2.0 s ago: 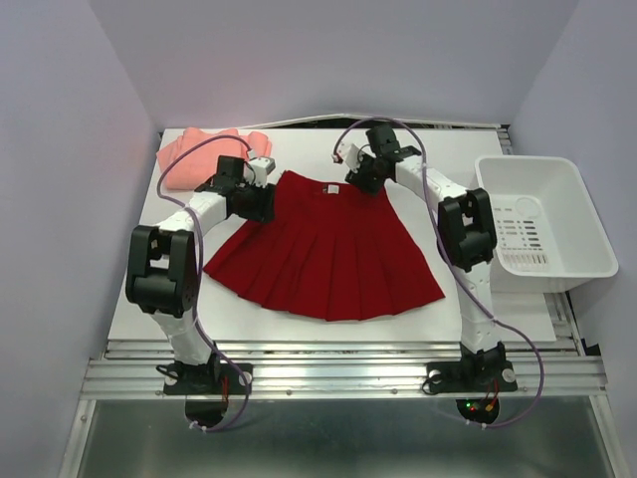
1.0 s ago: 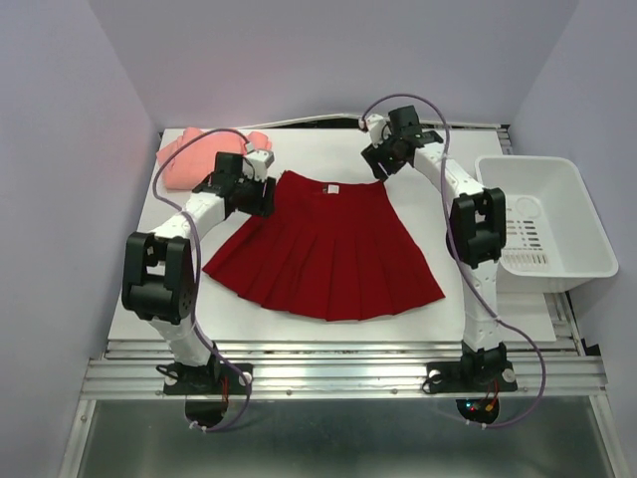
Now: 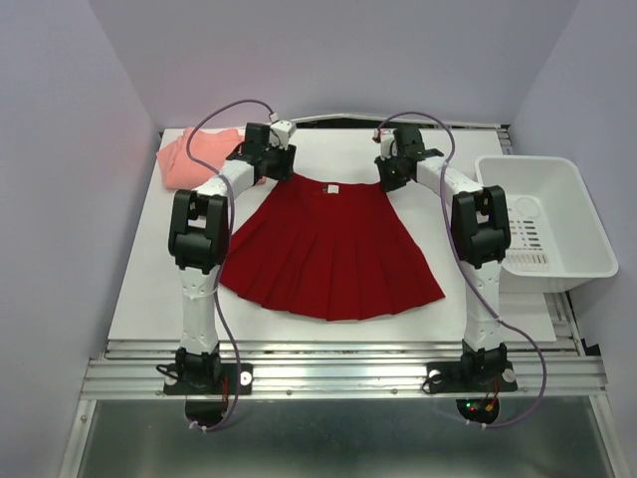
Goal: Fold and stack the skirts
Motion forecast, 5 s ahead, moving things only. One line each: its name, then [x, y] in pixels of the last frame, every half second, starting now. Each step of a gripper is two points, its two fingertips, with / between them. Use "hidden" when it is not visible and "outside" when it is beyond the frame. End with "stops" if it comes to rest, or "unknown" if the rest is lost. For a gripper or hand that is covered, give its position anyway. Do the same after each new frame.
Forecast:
red pleated skirt: [327, 254] [327, 254] [327, 254] [327, 254] [329, 264] [329, 267] [329, 267] [328, 254] [326, 246] stops
robot's left gripper: [280, 170]/[293, 174] [281, 169]/[289, 172] [280, 173]/[291, 176] [285, 180]/[285, 180] [277, 187]/[277, 187] [260, 181]/[276, 184] [269, 220]/[280, 225] [296, 202]/[303, 206] [312, 183]/[323, 189] [288, 198]/[301, 203] [302, 210]/[313, 215]
robot's right gripper: [381, 189]/[382, 189] [381, 190]/[381, 190] [381, 190]/[381, 190] [382, 191]/[382, 191] [394, 202]/[394, 202] [389, 196]/[405, 191] [401, 234]/[410, 231] [399, 270]/[401, 269] [378, 264]/[381, 261] [376, 215]/[380, 213] [396, 234]/[399, 232]

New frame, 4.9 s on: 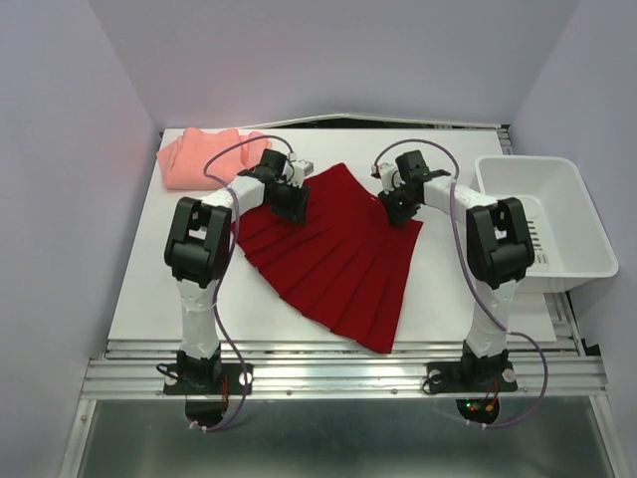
red pleated skirt: [328, 249] [325, 245] [322, 242] [322, 242] [322, 242] [320, 238] [312, 227] [309, 225] [309, 224] [311, 224] [316, 234]
robot's left gripper: [295, 218]/[306, 222] [331, 196]/[340, 202] [306, 186]/[319, 193] [265, 218]/[283, 247] [263, 273]/[272, 303] [266, 278]/[269, 309] [260, 273]/[264, 302] [257, 292]/[256, 315] [249, 297]/[248, 315] [250, 274]/[250, 274] [237, 256]/[237, 256]
robot's right gripper: [392, 225]/[396, 223] [398, 267]/[402, 266] [380, 266]/[395, 254] [397, 296]/[397, 272] [406, 308]/[400, 286] [391, 295]/[391, 295] [367, 278]/[367, 278] [370, 282]/[370, 282] [364, 275]/[364, 275] [371, 276]/[371, 276] [372, 291]/[372, 291]

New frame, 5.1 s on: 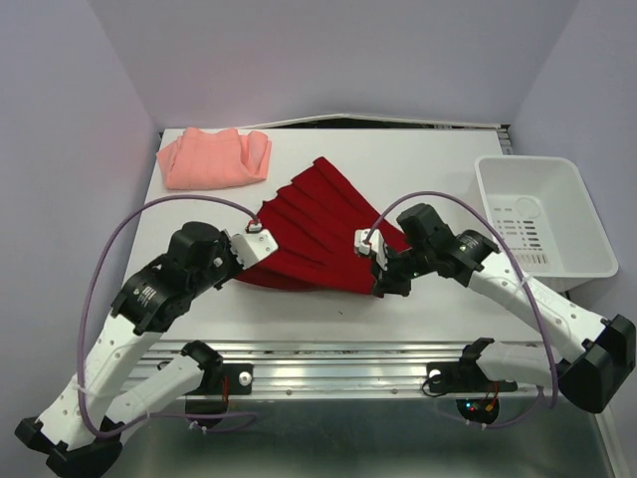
robot's left gripper: [233, 254]/[233, 254] [253, 207]/[253, 207] [286, 170]/[286, 170] [312, 162]/[312, 162] [323, 176]/[323, 176] [307, 165]/[307, 165] [304, 168]/[311, 177] [263, 156]/[281, 170] [273, 205]/[287, 216] [295, 230]/[305, 237] [273, 205]/[285, 211]
robot's right gripper: [371, 292]/[371, 292] [372, 294]/[372, 294] [385, 273]/[385, 273] [397, 267]/[397, 267] [399, 267]/[399, 267] [401, 257]/[401, 257] [397, 262]/[410, 256] [392, 257]/[404, 251] [388, 267]/[395, 266] [395, 275]/[400, 275] [381, 280]/[383, 280]

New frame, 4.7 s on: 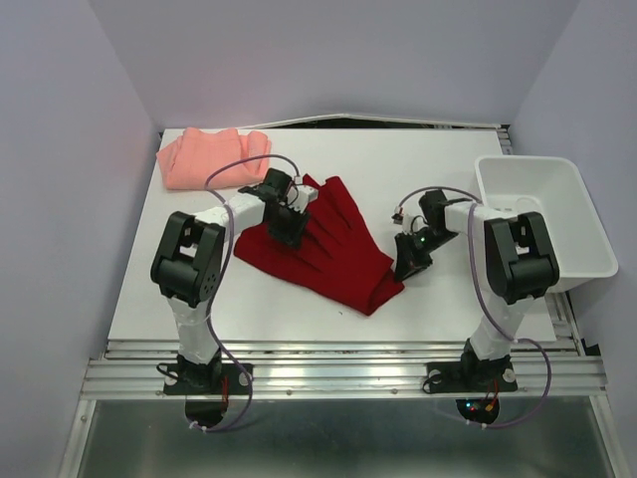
red pleated skirt: [317, 246] [313, 230] [311, 225] [311, 224] [311, 224] [311, 226] [309, 231] [307, 234] stops
robot's left gripper: [289, 241]/[299, 247] [283, 188]/[298, 201] [333, 242]/[342, 266] [343, 258]/[349, 282] [342, 268]/[343, 270] [342, 274]/[342, 274] [343, 286]/[343, 286] [346, 284]/[347, 301] [329, 228]/[348, 259] [281, 155]/[309, 161] [284, 170]/[308, 172]
robot's right gripper: [394, 281]/[396, 281] [377, 279]/[379, 280] [374, 275]/[376, 276] [371, 272]/[375, 275] [372, 275]/[373, 276] [371, 275]/[372, 276] [371, 275]/[372, 276] [373, 276]/[374, 277] [375, 254]/[386, 255] [357, 249]/[365, 247] [355, 256]/[356, 256]

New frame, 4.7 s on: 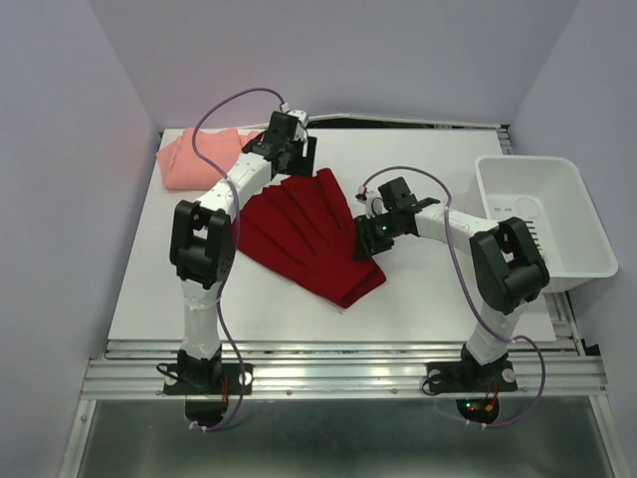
red pleated skirt: [307, 235] [304, 238] [302, 242] [302, 242] [302, 243] [304, 244] [314, 247] [314, 248] [314, 248] [314, 248] [323, 244]
robot's left gripper: [284, 167]/[309, 171] [286, 169]/[311, 170] [294, 176]/[318, 178] [312, 186]/[331, 188] [316, 191]/[316, 191] [322, 167]/[322, 167] [337, 194]/[337, 194] [308, 180]/[336, 183] [277, 185]/[301, 194] [274, 236]/[286, 240] [289, 213]/[300, 218]
robot's right gripper: [353, 258]/[362, 256] [350, 259]/[351, 259] [338, 266]/[339, 266] [339, 265]/[339, 264] [339, 264]/[339, 264] [342, 274]/[342, 274] [352, 281]/[352, 281] [359, 285]/[360, 285] [368, 266]/[378, 263] [364, 280]/[371, 279] [361, 295]/[361, 295]

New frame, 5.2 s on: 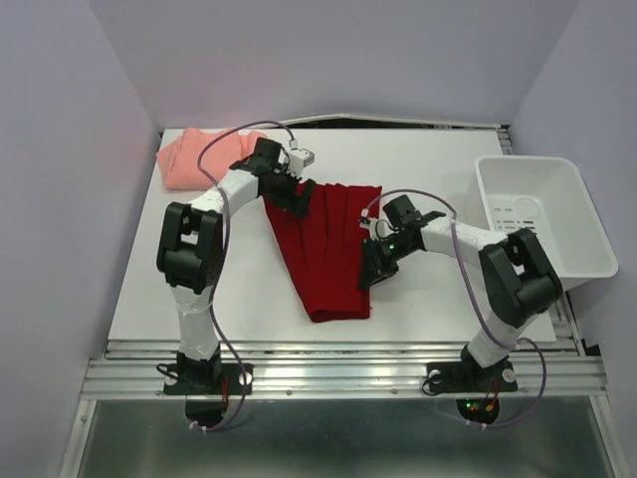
red pleated skirt: [326, 244] [326, 244] [326, 244] [326, 244] [326, 244] [326, 244] [326, 245] [333, 258] [345, 279] [351, 273] [350, 269]
robot's left gripper: [287, 202]/[307, 214] [291, 234]/[303, 250] [320, 286]/[323, 288] [320, 294]/[322, 293] [329, 260]/[337, 288] [328, 295]/[331, 325] [334, 302]/[335, 315] [337, 312]/[337, 314] [344, 323]/[344, 326] [341, 269]/[341, 271] [345, 241]/[345, 244]
robot's right gripper: [358, 287]/[362, 286] [352, 274]/[360, 273] [351, 276]/[358, 275] [348, 290]/[354, 291] [342, 254]/[349, 254] [337, 253]/[345, 254] [336, 258]/[344, 258] [330, 221]/[339, 218] [336, 214]/[345, 211] [333, 238]/[336, 237] [328, 241]/[330, 241]

